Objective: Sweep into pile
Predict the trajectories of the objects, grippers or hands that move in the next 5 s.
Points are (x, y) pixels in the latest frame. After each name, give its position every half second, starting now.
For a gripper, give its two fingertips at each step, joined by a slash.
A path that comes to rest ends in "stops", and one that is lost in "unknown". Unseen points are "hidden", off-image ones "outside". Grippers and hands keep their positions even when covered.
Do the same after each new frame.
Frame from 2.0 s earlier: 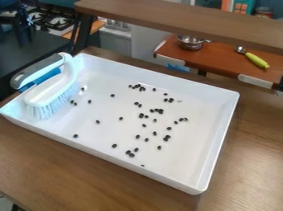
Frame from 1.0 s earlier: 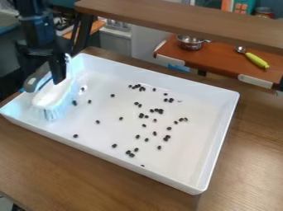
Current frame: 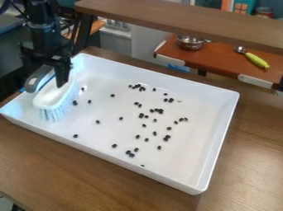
white scrub brush with gray handle: (52, 89) (52, 89) (54, 90) (76, 99) (111, 111) (146, 121) (173, 128) (197, 134) (181, 123) (129, 96) (102, 96)
white rectangular tray: (127, 120) (127, 120) (127, 120) (130, 121) (136, 123) (138, 123) stops
small black beans: (141, 116) (141, 116) (141, 116) (145, 117) (157, 120) (167, 124) (182, 128) (199, 132) (203, 135) stops
black robot gripper: (34, 81)/(60, 87) (38, 84)/(57, 91) (40, 85)/(55, 89) (60, 93)/(77, 98) (96, 105)/(115, 111) (132, 117)/(153, 123) (162, 123)/(184, 129) (184, 128)/(208, 134) (164, 115)/(189, 121) (110, 86)/(131, 92) (83, 87)/(102, 95)

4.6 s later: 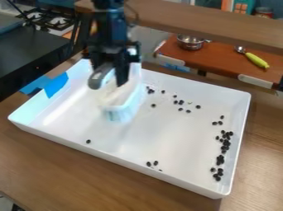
white scrub brush with gray handle: (118, 90) (98, 98) (77, 105) (84, 111) (98, 117) (117, 127) (140, 139) (159, 150) (168, 154) (174, 151) (185, 149)
black robot gripper: (99, 80)/(120, 86) (79, 89)/(97, 97) (58, 99)/(74, 108) (65, 107)/(81, 116) (83, 114)/(100, 122) (110, 128)/(128, 138) (140, 145)/(161, 156) (162, 159)/(186, 170) (175, 167)/(200, 176) (182, 162)/(208, 168) (194, 157)/(220, 161)

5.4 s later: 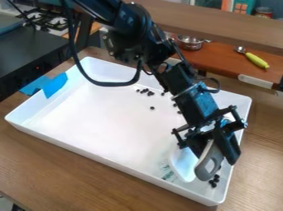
white scrub brush with gray handle: (195, 153) (175, 114) (138, 81) (113, 72) (103, 73) (107, 77) (111, 81) (135, 91) (159, 100) (185, 107) (211, 114)
small black beans: (205, 141) (205, 141) (205, 141) (205, 141) (205, 141) (205, 141) (205, 141) (207, 141) (208, 141) (212, 143) (217, 145)
black robot gripper: (206, 162)/(233, 164) (182, 114)/(206, 114) (144, 73)/(168, 69) (115, 63)/(137, 60) (105, 65)/(125, 62) (110, 69)/(129, 66) (116, 73)/(134, 70) (143, 83)/(162, 80) (169, 93)/(190, 89) (196, 103)/(218, 98) (222, 114)/(246, 107)

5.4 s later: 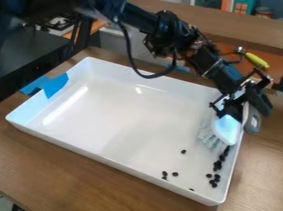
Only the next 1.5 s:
white scrub brush with gray handle: (231, 119) (184, 102) (135, 93) (101, 91)
black robot gripper: (243, 122)/(268, 115) (192, 94)/(215, 91) (140, 85)/(161, 83) (104, 86)/(123, 85)

